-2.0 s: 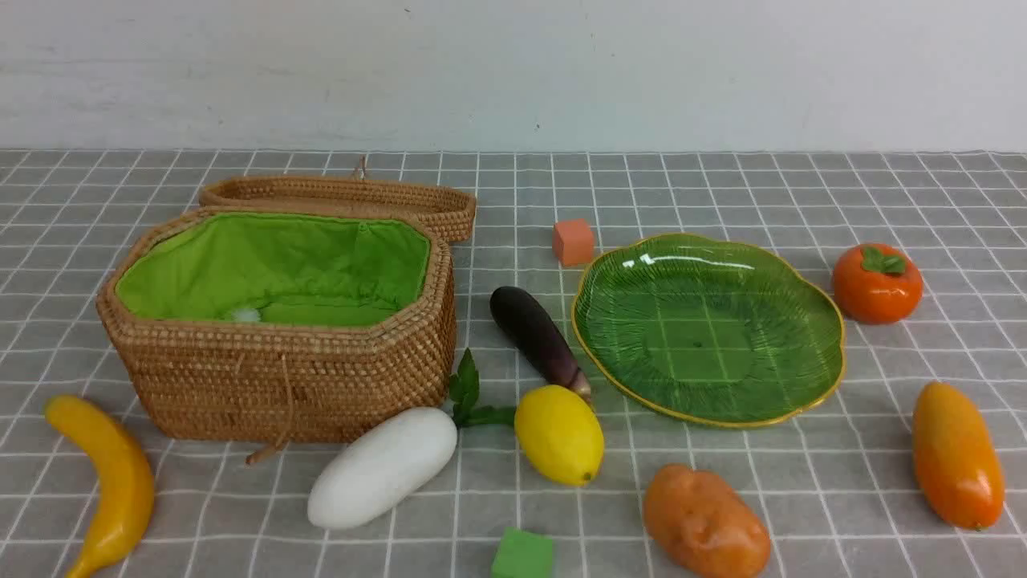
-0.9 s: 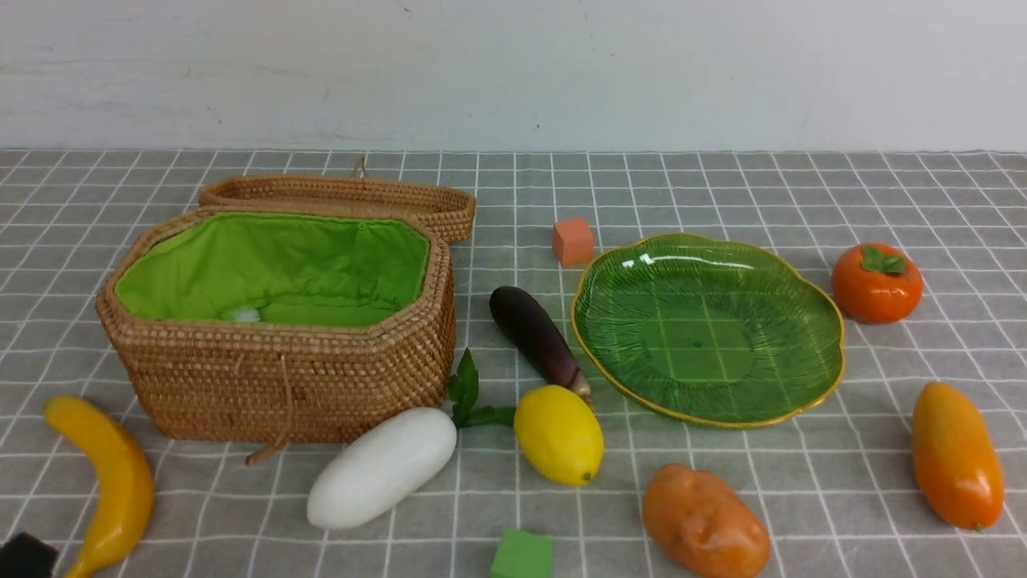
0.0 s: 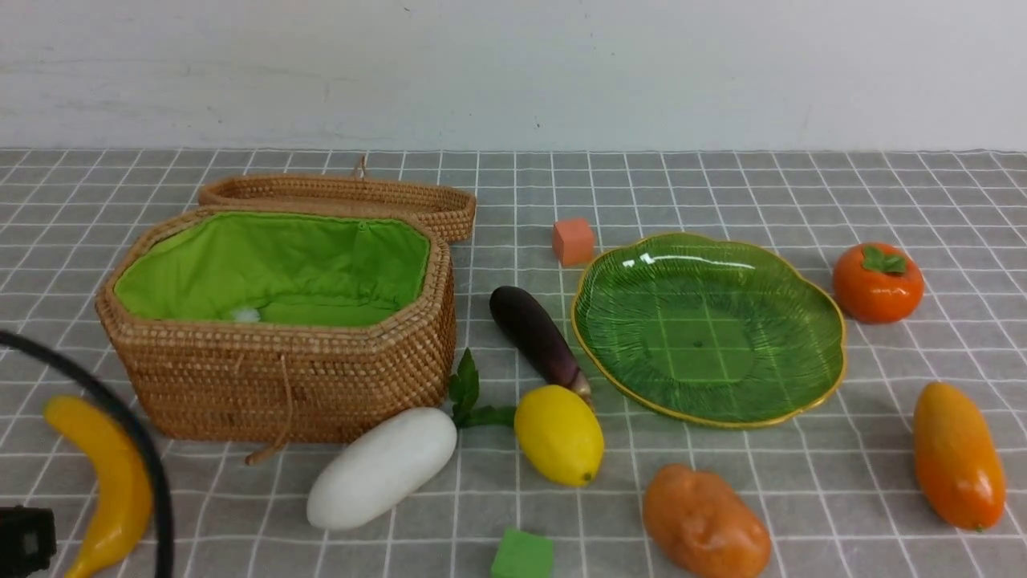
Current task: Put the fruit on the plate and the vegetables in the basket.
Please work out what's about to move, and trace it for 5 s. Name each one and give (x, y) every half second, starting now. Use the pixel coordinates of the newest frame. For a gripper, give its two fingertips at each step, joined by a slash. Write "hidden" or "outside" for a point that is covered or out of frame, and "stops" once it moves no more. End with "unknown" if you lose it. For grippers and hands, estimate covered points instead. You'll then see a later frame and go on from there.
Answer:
yellow banana: (116, 483) (116, 483) (116, 483) (114, 486) (83, 481) (216, 368) (594, 291) (708, 324) (720, 346) stops
robot's left gripper: (35, 541)/(35, 541) (84, 487)/(84, 487) (70, 508)/(77, 507) (77, 529)/(159, 514) (72, 551)/(121, 539) (174, 348)/(221, 361) (638, 311)/(669, 336) (672, 330)/(711, 362) (612, 231)/(649, 248) (356, 508)/(378, 527) (330, 458)/(395, 518)

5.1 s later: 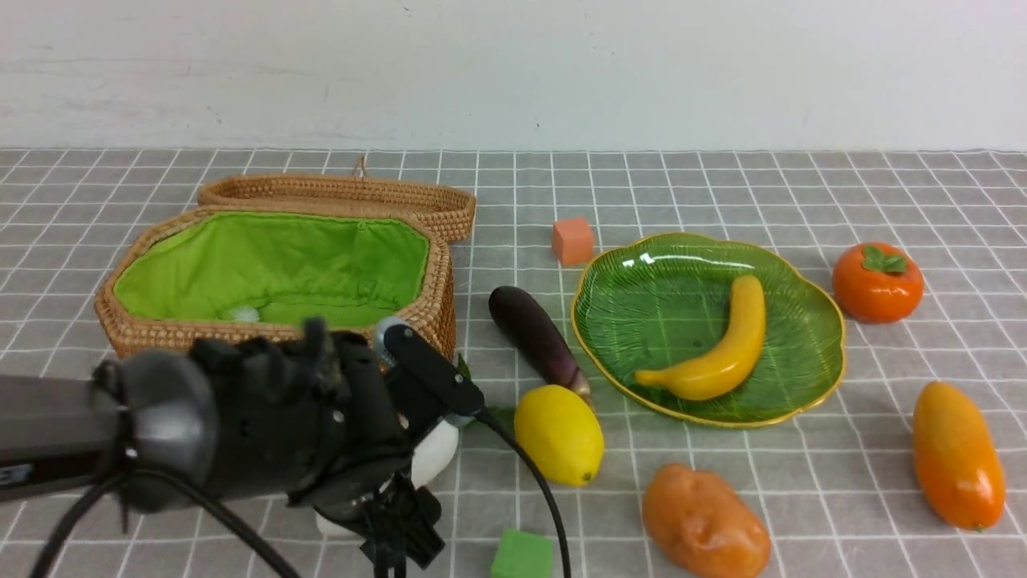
white radish with green leaves: (393, 466) (408, 464) (316, 244) (275, 273) (262, 276) hidden (262, 284) stops
yellow lemon: (558, 433) (558, 433) (558, 433) (558, 433) (558, 433) (558, 433) (553, 441) (541, 459) (650, 339) (639, 333) (631, 323)
robot's left gripper: (334, 467)/(392, 525) (339, 477)/(391, 526) (217, 251)/(264, 315) (190, 220)/(230, 299) (333, 349)/(348, 354) (546, 470)/(616, 483) (526, 432)/(611, 445) (504, 452)/(576, 468) (651, 293)/(730, 303) (631, 312)/(712, 323) (529, 312)/(581, 313)

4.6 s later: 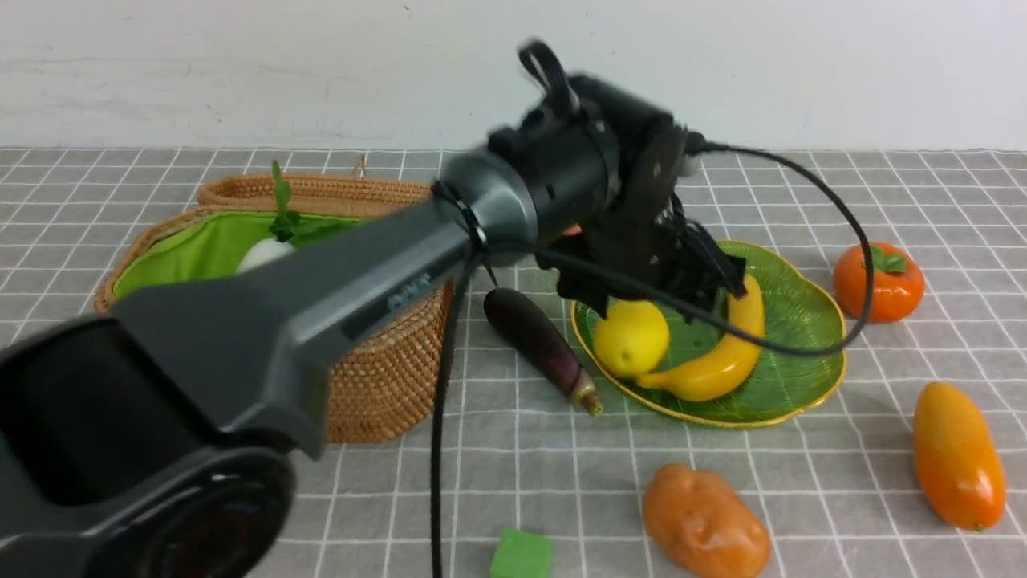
yellow lemon: (631, 337) (631, 320) (631, 302) stops
purple eggplant: (538, 344) (539, 344) (540, 344) (539, 344) (537, 345) (534, 345) (447, 298) (360, 251) (273, 204) (301, 279) (329, 324)
robot's left gripper: (611, 301)/(689, 310) (519, 316)/(571, 313) (509, 321)/(558, 313) (511, 335)/(560, 327) (499, 326)/(561, 318) (497, 358)/(550, 353) (504, 295)/(545, 291) (410, 121)/(466, 145) (268, 195)/(296, 237) (253, 208)/(300, 282) (254, 201)/(254, 201)
robot's right gripper: outside outside outside outside outside outside outside outside outside outside (932, 436)/(960, 409)

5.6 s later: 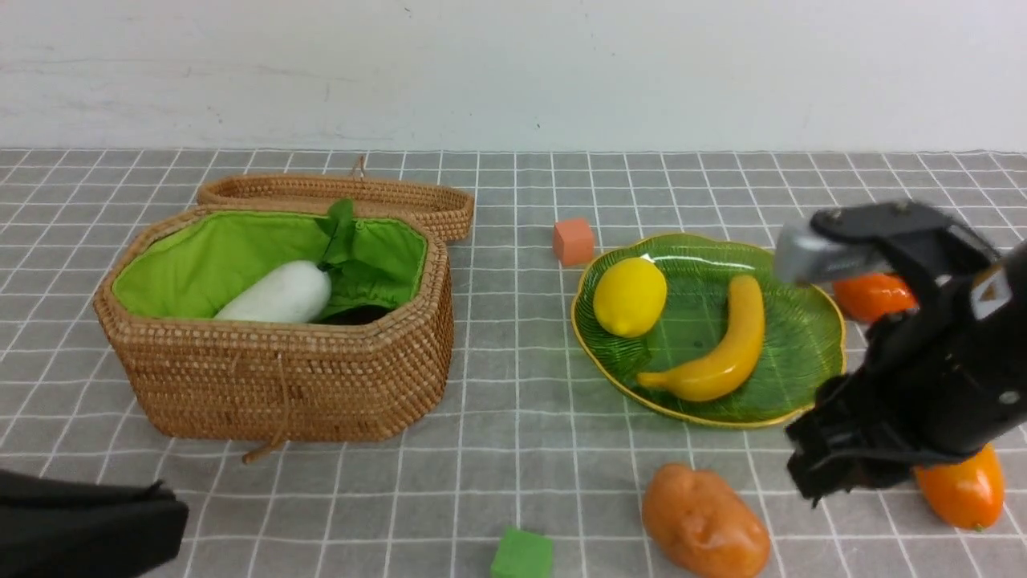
brown potato: (706, 522) (706, 525) (709, 520) (507, 367) (346, 265) (348, 329) stops
orange mango: (958, 456) (958, 456) (958, 456) hidden hidden (958, 456) (958, 456) (955, 461) (830, 313) (799, 329) (782, 339)
robot's left gripper: (171, 518)/(171, 518) (172, 538)/(172, 538) (174, 540)/(174, 540) (105, 410)/(105, 410) (97, 395)/(97, 395) (202, 470)/(202, 470) (268, 533)/(268, 533) (269, 535)/(269, 535) (296, 474)/(296, 474) (310, 459)/(310, 459) (292, 316)/(292, 316)
robot's right gripper: (792, 475)/(824, 463) (661, 539)/(732, 497) (658, 556)/(718, 516) (325, 208)/(394, 165) (309, 237)/(375, 188) (525, 129)/(562, 114) (934, 412)/(1018, 422) (904, 459)/(978, 466) (785, 297)/(850, 307) (752, 293)/(828, 302) (908, 244)/(970, 272)

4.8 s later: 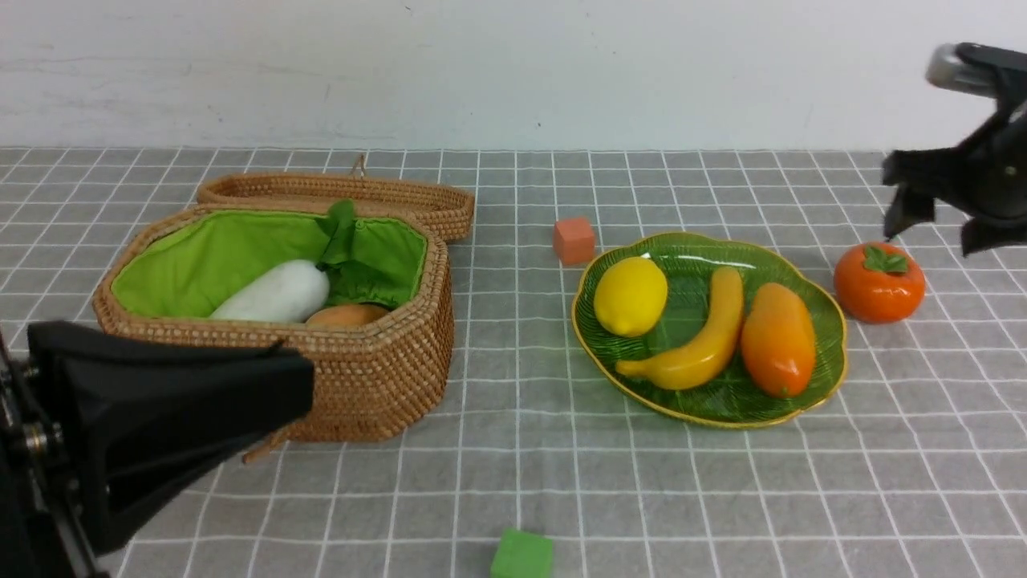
red-orange persimmon: (878, 283) (878, 283) (860, 276) (861, 226) (769, 253) (696, 296) (687, 300) stops
robot's left gripper: (303, 380)/(303, 380) (289, 304)/(289, 304) (293, 317)/(293, 317) (296, 330)/(296, 330) (303, 373)/(303, 373) (298, 372)/(298, 372) (156, 475)/(156, 475) (189, 550)/(189, 551) (192, 557)/(193, 558) stops
robot's right gripper: (888, 230)/(958, 245) (899, 257)/(949, 293) (844, 261)/(888, 296) (849, 256)/(893, 276) (688, 266)/(735, 273) (747, 217)/(802, 219) outside outside outside outside outside

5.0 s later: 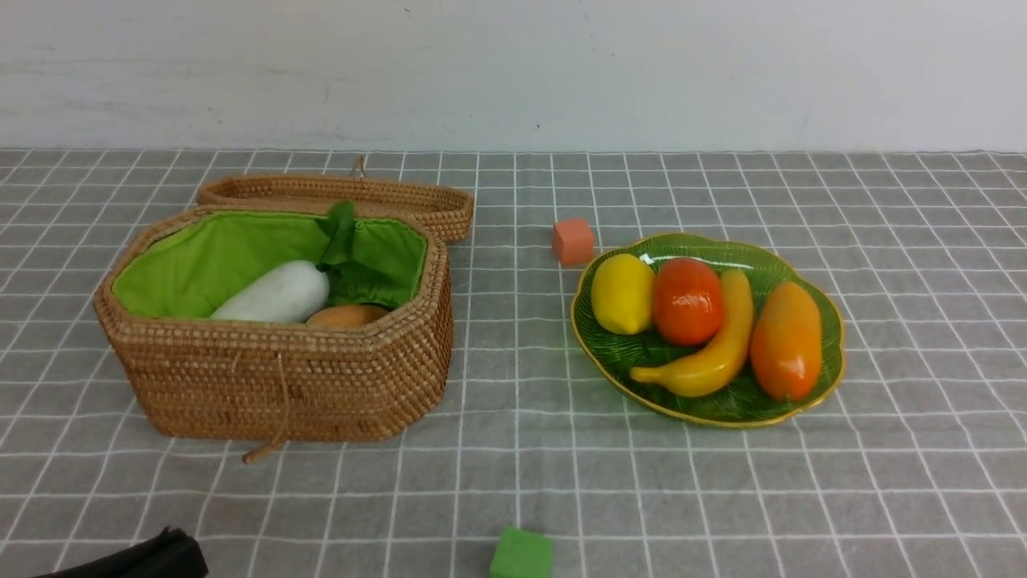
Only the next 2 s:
robot's left gripper: (193, 557)/(197, 560) (91, 503)/(91, 503) outside stops

